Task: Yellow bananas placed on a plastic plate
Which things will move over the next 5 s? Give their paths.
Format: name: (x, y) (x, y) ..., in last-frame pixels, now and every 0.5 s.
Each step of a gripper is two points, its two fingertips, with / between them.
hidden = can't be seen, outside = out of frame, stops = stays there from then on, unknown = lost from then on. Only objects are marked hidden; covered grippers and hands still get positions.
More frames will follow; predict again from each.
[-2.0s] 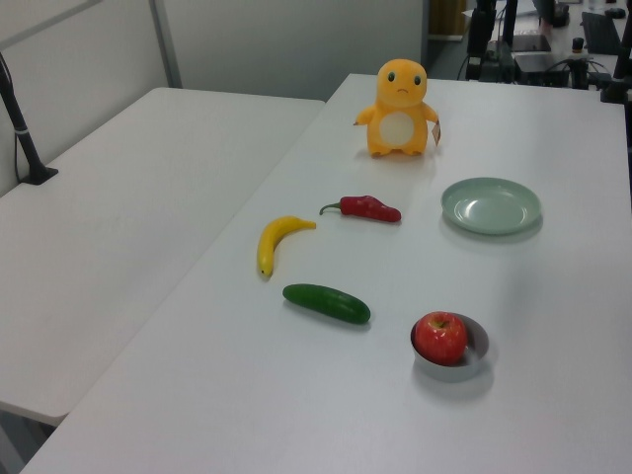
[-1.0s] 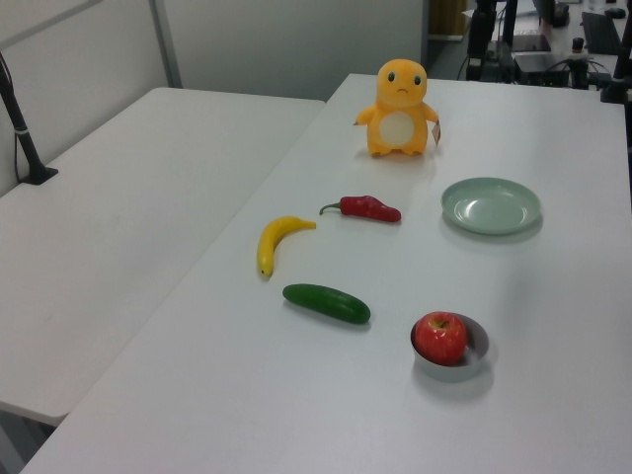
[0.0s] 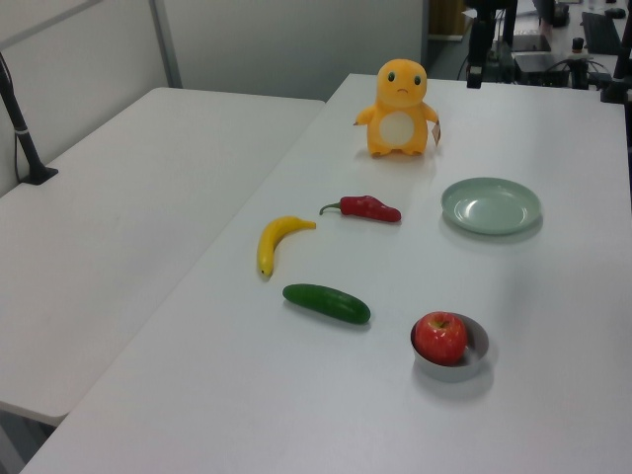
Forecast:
gripper: (478, 73)/(472, 88) (446, 93)/(437, 109) (402, 118)/(369, 125) (353, 146)/(309, 130) (321, 176)/(284, 152) (306, 218)/(268, 196) (299, 235)/(263, 215) (293, 237)/(262, 218) (289, 234)/(264, 218) (293, 229)/(267, 212) (279, 220)/(279, 220)

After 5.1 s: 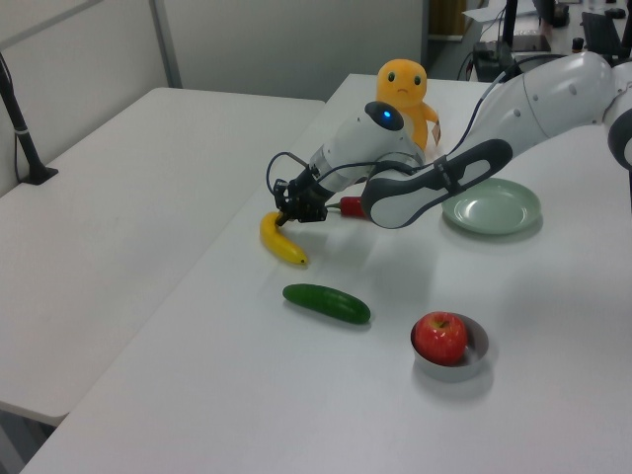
yellow banana: (275, 236) (275, 236) (275, 237) (274, 238) (272, 237) (264, 224) (288, 189) (349, 163) (430, 158) (478, 170) (488, 190)
gripper: (280, 222)/(280, 221) (277, 217)/(274, 215) (280, 231)/(251, 220) (282, 239)/(251, 230) (274, 248)/(255, 248) (268, 241)/(256, 240) (293, 197)/(280, 198) (359, 168)/(350, 175) (446, 147)/(444, 154) (488, 165)/(489, 171) (496, 179)/(498, 184)

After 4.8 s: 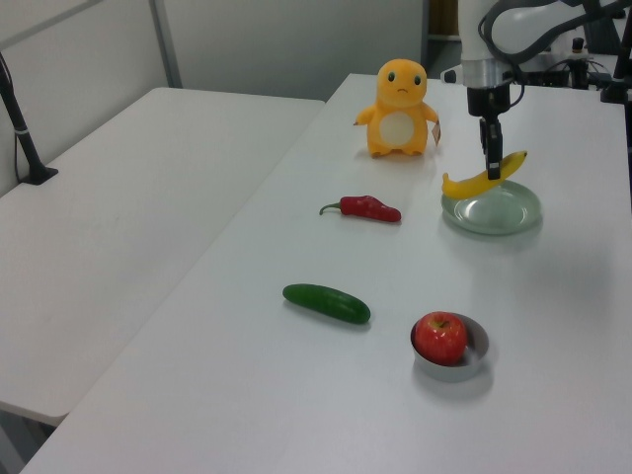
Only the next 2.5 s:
yellow banana: (484, 180) (497, 210) stops
gripper: (493, 175)/(494, 180) (499, 176)/(502, 186) (499, 154)/(503, 167) (484, 89)/(473, 100) (482, 55)/(461, 63) (492, 53)/(471, 61)

